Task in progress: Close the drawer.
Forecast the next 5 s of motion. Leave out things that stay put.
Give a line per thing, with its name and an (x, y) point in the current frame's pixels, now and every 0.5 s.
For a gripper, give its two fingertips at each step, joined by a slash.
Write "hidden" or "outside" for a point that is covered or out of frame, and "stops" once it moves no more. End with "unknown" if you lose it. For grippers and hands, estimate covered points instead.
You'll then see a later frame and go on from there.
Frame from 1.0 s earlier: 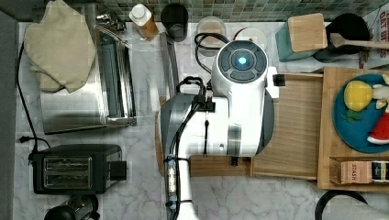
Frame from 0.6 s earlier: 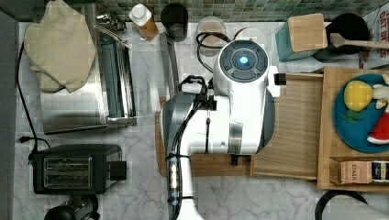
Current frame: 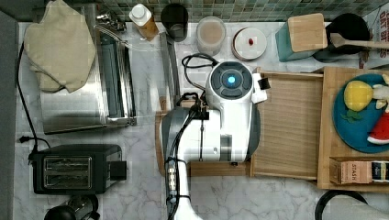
wooden drawer: (289, 125) (289, 125) (289, 125) (289, 125) (290, 125) (292, 125) (294, 125) (303, 125) (328, 126) (341, 127) (343, 127)
robot gripper: (236, 108)/(235, 126) (237, 113)/(236, 128) (238, 117)/(237, 130) (240, 117)/(238, 130) (243, 117)/(242, 130) (247, 117)/(246, 130) (250, 117)/(249, 130) (259, 117)/(258, 130) (284, 118)/(283, 131) (302, 118)/(300, 131) (304, 117)/(303, 130)

